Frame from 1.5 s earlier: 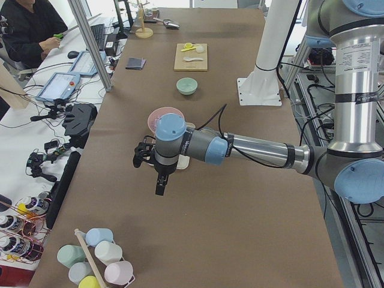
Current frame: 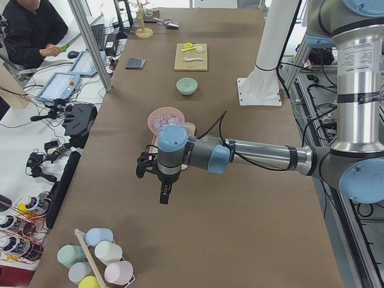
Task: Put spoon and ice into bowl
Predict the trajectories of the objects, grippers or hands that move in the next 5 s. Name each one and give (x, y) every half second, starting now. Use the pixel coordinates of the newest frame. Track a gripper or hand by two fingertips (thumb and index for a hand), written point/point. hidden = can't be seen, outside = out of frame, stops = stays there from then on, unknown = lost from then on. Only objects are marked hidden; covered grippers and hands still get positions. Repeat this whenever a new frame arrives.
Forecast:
person's hand: (59, 47)/(61, 50) (56, 29)/(58, 31) (53, 11)/(56, 12) (46, 5)/(50, 4) (46, 7)/(50, 5) (46, 8)/(51, 6) (46, 8)/(51, 7) (46, 8)/(51, 6) (46, 7)/(50, 4) (44, 7)/(48, 3) (42, 6)/(45, 2)
robot's left gripper: (164, 201)/(169, 180) (163, 198)/(167, 178) (160, 195)/(165, 175) (159, 194)/(164, 174) (156, 192)/(162, 172) (149, 179)/(157, 160) (148, 146)/(155, 129) (152, 133)/(155, 118) (150, 128)/(151, 114) (154, 126)/(153, 114) (156, 124)/(154, 115)
robot's right gripper: outside outside outside outside outside outside outside (195, 0)/outside (193, 2)/outside (193, 3)/(193, 1) (190, 6)/(191, 4)

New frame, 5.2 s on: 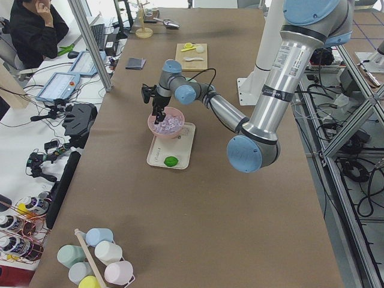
clear ice cube: (160, 129) (160, 129) (160, 129) (160, 129) (160, 129) (160, 129) (160, 129) (159, 125) (158, 117) (157, 106) (153, 91)
robot's left gripper: (156, 124)/(154, 116) (157, 126)/(153, 118) (162, 128)/(157, 121) (162, 130)/(158, 123) (162, 131)/(158, 124) (162, 131)/(158, 124) (161, 132)/(158, 126) (160, 129)/(158, 126) (160, 118)/(158, 115) (158, 107)/(156, 104) (153, 91)/(152, 88)
robot's right gripper: (189, 7)/(191, 5) (189, 8)/(191, 5) (189, 8)/(190, 5) (188, 8)/(190, 5) (188, 8)/(190, 5) (188, 8)/(190, 5) (188, 8)/(190, 5) (189, 7)/(190, 5) (189, 9)/(190, 6) (192, 23)/(192, 20) (193, 40)/(194, 36)

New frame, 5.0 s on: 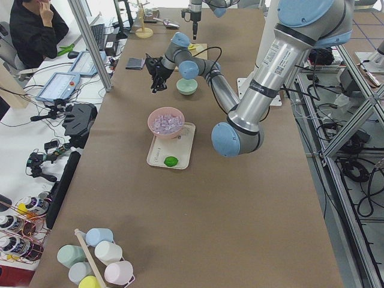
clear ice cube: (153, 92) (158, 88) (162, 84) (165, 82) (165, 82) (165, 83) (169, 83) (175, 84) (182, 85) (185, 84) (185, 86)
person's hand: (42, 6)/(44, 2) (40, 7)/(42, 2) (39, 8)/(40, 3) (38, 9)/(40, 3) (39, 9)/(43, 4) (40, 9)/(45, 4) (40, 9)/(45, 4) (39, 8)/(42, 4) (38, 8)/(39, 4) stops
robot's left gripper: (154, 92)/(152, 89) (156, 83)/(155, 80) (163, 82)/(163, 79) (166, 82)/(165, 79) (166, 83)/(166, 80) (166, 83)/(165, 80) (166, 82)/(165, 79) (171, 84)/(171, 81) (189, 85)/(188, 82) (186, 83)/(185, 80) (182, 85)/(181, 77)
robot's right gripper: (193, 39)/(194, 35) (194, 52)/(193, 47) (196, 58)/(195, 53) (196, 59)/(196, 54) (195, 60)/(194, 56) (193, 60)/(193, 57) (192, 58)/(192, 57) (186, 53)/(186, 52) (184, 52)/(184, 51) (184, 54)/(184, 53) (186, 57)/(186, 56)

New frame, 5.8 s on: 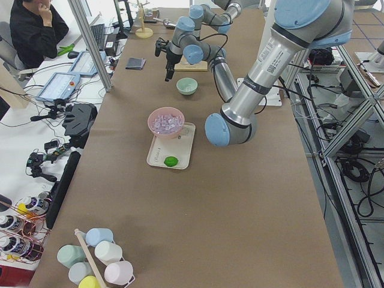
robot's left gripper: (157, 86)/(159, 74) (151, 90)/(154, 78) (149, 92)/(152, 81) (147, 102)/(151, 90) (142, 119)/(148, 107) (139, 150)/(148, 137) (150, 184)/(157, 167) (161, 192)/(164, 171) (161, 194)/(165, 173) (153, 195)/(157, 174) (151, 196)/(155, 176)
robot's right gripper: (191, 68)/(190, 67) (191, 77)/(191, 75) (190, 80)/(190, 79) (182, 73)/(181, 66) (177, 44)/(174, 38) (180, 27)/(178, 21) (180, 14)/(178, 8) (193, 4)/(192, 0) (198, 2)/outside (195, 2)/outside (194, 1)/outside

